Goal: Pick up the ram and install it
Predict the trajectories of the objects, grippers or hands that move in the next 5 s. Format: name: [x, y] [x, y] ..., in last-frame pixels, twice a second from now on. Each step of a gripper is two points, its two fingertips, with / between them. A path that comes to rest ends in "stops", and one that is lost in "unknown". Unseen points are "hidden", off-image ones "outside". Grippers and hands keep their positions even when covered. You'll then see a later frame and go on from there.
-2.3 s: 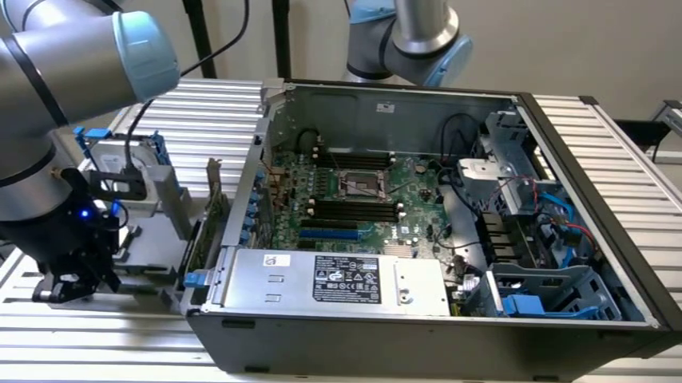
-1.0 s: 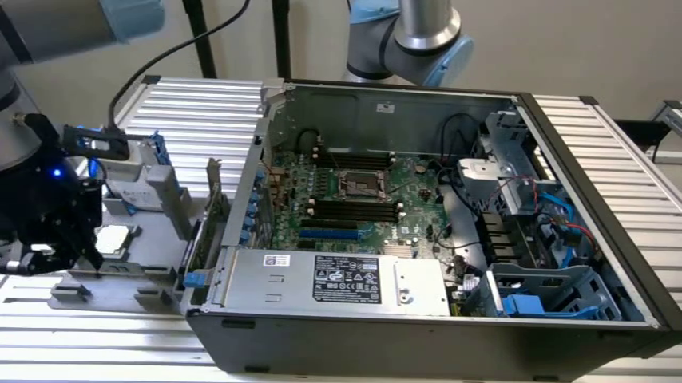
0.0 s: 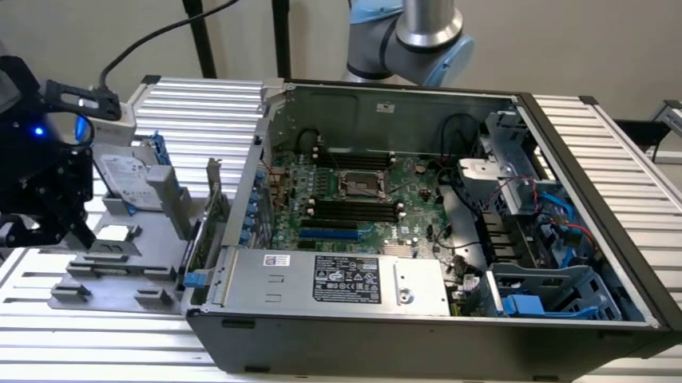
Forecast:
green RAM stick: [80, 246] [82, 234] [87, 222] [96, 209] [107, 198] [121, 187] [136, 178] [154, 171] [174, 167] [196, 164] [218, 161]
gripper: [84, 241]/[82, 243] [84, 228]/[82, 231] [90, 216]/[88, 219] [101, 203]/[99, 206] [115, 192]/[114, 195] [131, 182]/[130, 184] [148, 172]/[147, 175] [167, 165]/[166, 168] [187, 161]/[186, 163] [209, 158]/[208, 160] [230, 156]/[229, 158]

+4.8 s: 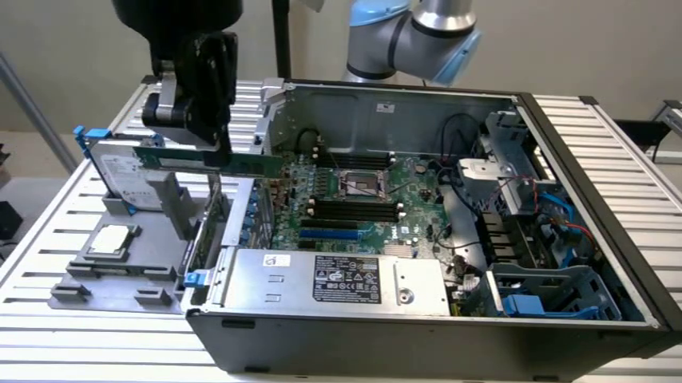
green RAM stick: [209, 163] [229, 158] [247, 153] [263, 147] [276, 139] [289, 132] [302, 126] [317, 124] [334, 126] [351, 129] [365, 130]
gripper: [222, 157]/[221, 159] [242, 153]/[241, 156] [259, 148]/[258, 151] [274, 141]/[274, 144] [287, 133]/[287, 135] [299, 126]/[299, 128] [310, 121]/[310, 123] [324, 120]/[324, 122] [341, 122]/[341, 124] [357, 125]/[357, 127] [372, 126]/[372, 127]

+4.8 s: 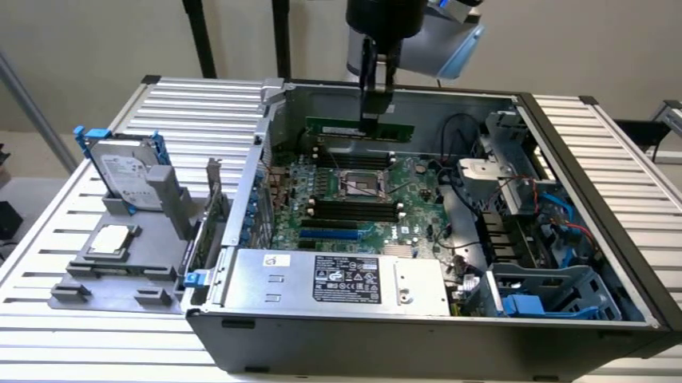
green RAM stick: [360, 130] [373, 130] [378, 130] [378, 130] [378, 130] [376, 132] [372, 135] [366, 140] [364, 146] [363, 151] [363, 156]
gripper: [367, 126]/[367, 127] [381, 125]/[382, 127] [385, 125]/[385, 127] [385, 125]/[385, 127] [385, 125]/[385, 127] [385, 126]/[385, 128] [376, 132]/[376, 133] [371, 137]/[371, 139] [370, 143]/[370, 144] [369, 148]/[369, 150] [368, 153]/[368, 155]

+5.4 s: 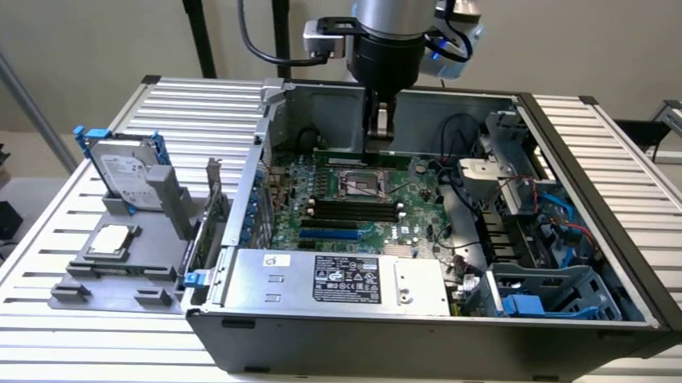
green RAM stick: [362, 161] [364, 165] [365, 171] [365, 177] [365, 181] [365, 186] [364, 190] [363, 195] [362, 198] stops
gripper: [368, 157]/[368, 159] [370, 162]/[370, 164] [370, 168]/[370, 170] [370, 173]/[370, 175] [370, 179]/[371, 180] [370, 183]/[370, 185] [370, 188]/[370, 189] [369, 192]/[369, 193] [368, 196]/[368, 198] stops

